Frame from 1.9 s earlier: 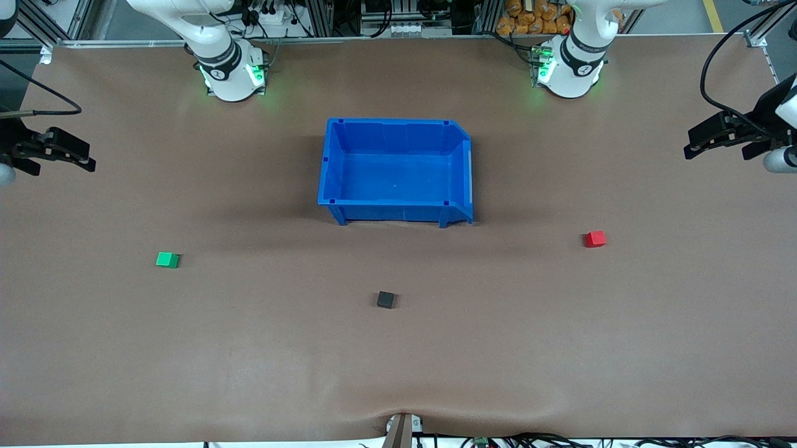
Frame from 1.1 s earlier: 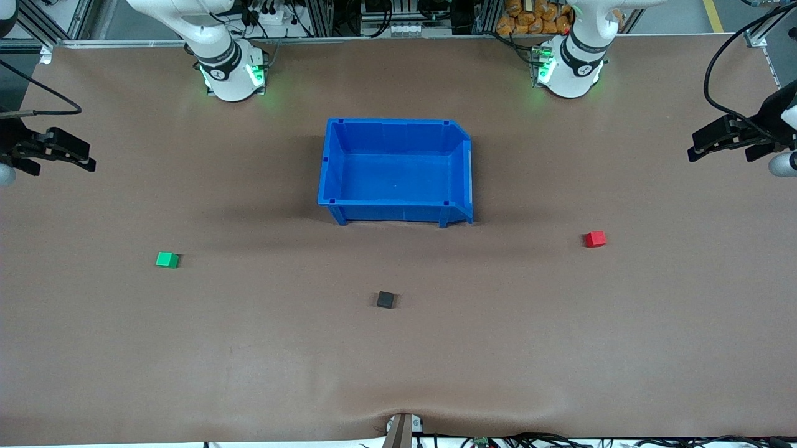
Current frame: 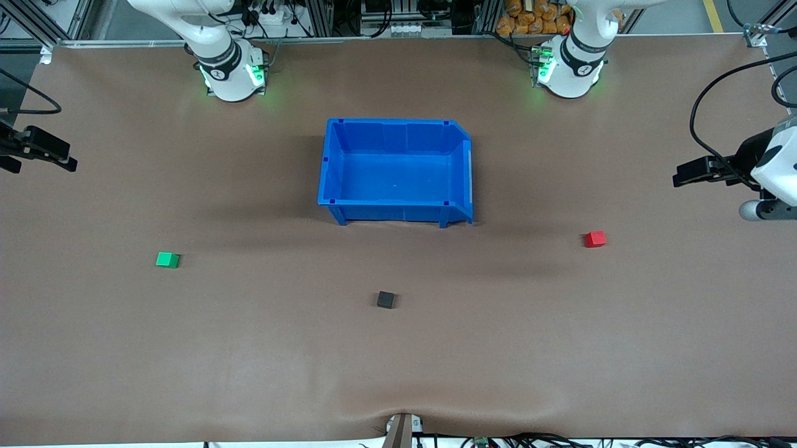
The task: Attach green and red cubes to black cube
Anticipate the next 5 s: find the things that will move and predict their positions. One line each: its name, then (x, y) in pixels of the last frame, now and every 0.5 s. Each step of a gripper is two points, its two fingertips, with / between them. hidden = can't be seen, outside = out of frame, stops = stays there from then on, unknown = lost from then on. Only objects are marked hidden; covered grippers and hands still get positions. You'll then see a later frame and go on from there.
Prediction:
robot's left gripper: (679, 183)/(729, 182) (661, 218)/(705, 215) (628, 246)/(667, 245) (603, 256)/(638, 254) (598, 263)/(631, 261) (587, 255)/(619, 253) (589, 250)/(612, 249) (591, 249)/(609, 247) stops
robot's right gripper: (22, 169)/(74, 167) (15, 167)/(66, 167) (15, 168)/(67, 167) (16, 168)/(68, 167) (19, 168)/(71, 167) (22, 168)/(74, 166) (44, 154)/(94, 151) (64, 166)/(108, 164) (82, 211)/(121, 212) (119, 230)/(154, 231) (139, 243)/(172, 244)

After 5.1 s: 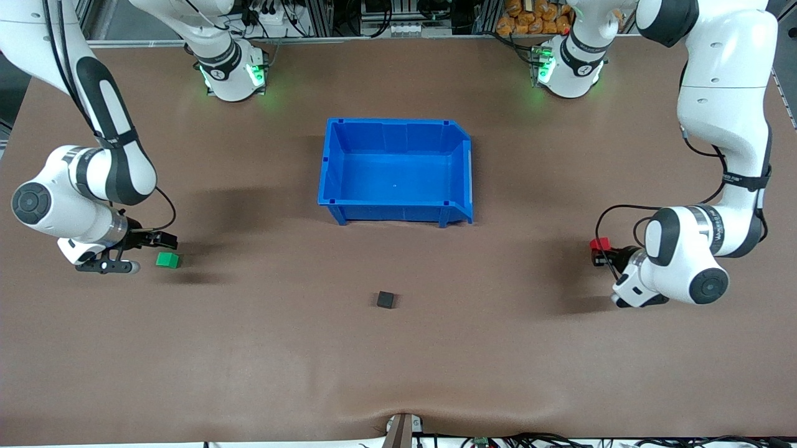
red cube: (600, 245) (594, 264) (578, 281) (529, 291) (496, 295) (459, 300) (434, 305) (420, 303) (410, 300) (402, 297) (399, 295)
green cube: (167, 260) (167, 260) (167, 260) (160, 266) (137, 290) (152, 311) (215, 329) (282, 318) (332, 294) hidden hidden
robot's left gripper: (597, 253)/(611, 251) (596, 271)/(608, 265) (582, 288)/(592, 279) (537, 298)/(541, 284) (501, 302)/(503, 288) (460, 304)/(462, 290) (443, 314)/(443, 300) (424, 310)/(424, 296) (415, 305)/(416, 292) (409, 303)/(409, 289) (404, 301)/(404, 288)
robot's right gripper: (141, 245)/(173, 245) (148, 253)/(180, 254) (154, 257)/(178, 257) (156, 264)/(169, 262) (119, 295)/(133, 285) (142, 319)/(152, 305) (211, 340)/(218, 325) (284, 332)/(289, 317) (329, 299)/(332, 284) (346, 296)/(350, 282) (338, 307)/(343, 294)

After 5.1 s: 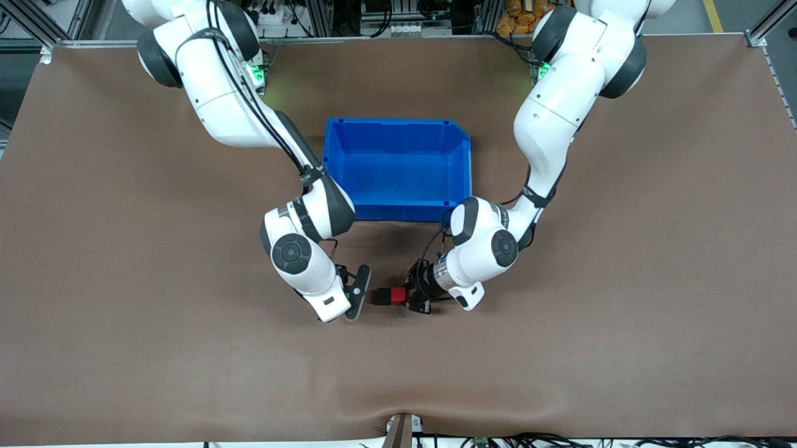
robot's left gripper: (404, 301)/(404, 288) (410, 312)/(409, 282) (436, 322)/(436, 287) (467, 330)/(469, 294) (505, 339)/(513, 302) (581, 328)/(601, 295) (638, 296)/(677, 275) (693, 252)/(745, 238) (705, 158)/(766, 146) (691, 168)/(743, 163) (688, 157)/(740, 153)
robot's right gripper: (340, 309)/(344, 295) (350, 309)/(354, 296) (362, 307)/(366, 293) (366, 309)/(370, 289) (357, 319)/(366, 287) (277, 334)/(296, 299) (139, 311)/(173, 281) (95, 225)/(137, 211) (64, 154)/(109, 159) (60, 149)/(106, 154) (54, 144)/(101, 150)

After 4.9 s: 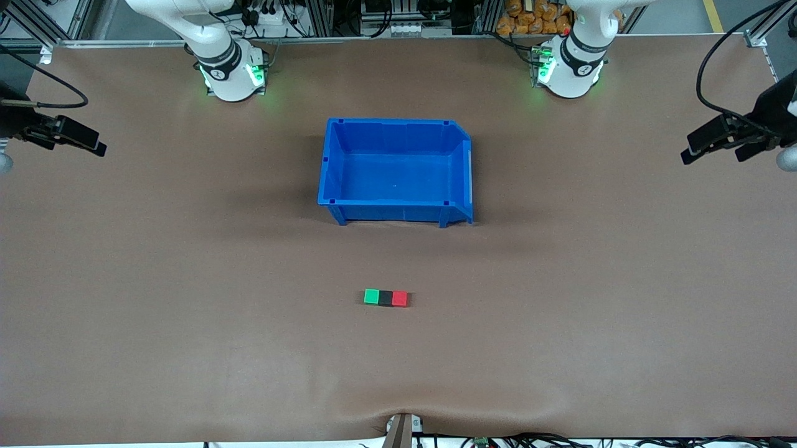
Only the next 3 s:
robot's left gripper: (689, 162)/(740, 158) (696, 157)/(748, 153) (697, 163)/(749, 159) (694, 151)/(747, 149) (699, 149)/(753, 146) (710, 153)/(764, 149) (712, 157)/(765, 152)

